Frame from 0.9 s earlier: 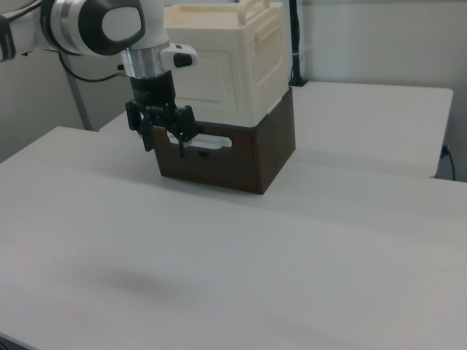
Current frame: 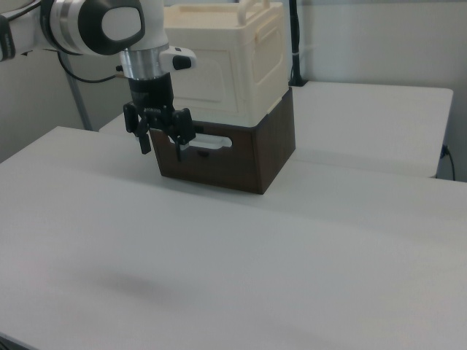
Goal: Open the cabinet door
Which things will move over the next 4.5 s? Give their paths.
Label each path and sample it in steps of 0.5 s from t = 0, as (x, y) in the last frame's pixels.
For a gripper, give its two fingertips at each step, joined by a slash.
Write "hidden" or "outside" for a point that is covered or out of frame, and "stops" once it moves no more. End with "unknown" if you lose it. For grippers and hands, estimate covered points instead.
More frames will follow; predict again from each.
cream cabinet door with orange handle: (190, 79) (190, 79) (190, 79) (190, 79) (190, 79) (190, 79) (190, 79) (190, 79) (186, 84) (181, 90)
gripper: (182, 159)/(149, 153) (181, 159)/(149, 152) (170, 136)/(137, 131) (168, 92)/(137, 88) (162, 83)/(134, 78) (157, 73)/(132, 69) (155, 72)/(141, 70) (151, 71)/(147, 71) (140, 81)/(135, 81) (160, 114)/(136, 110)

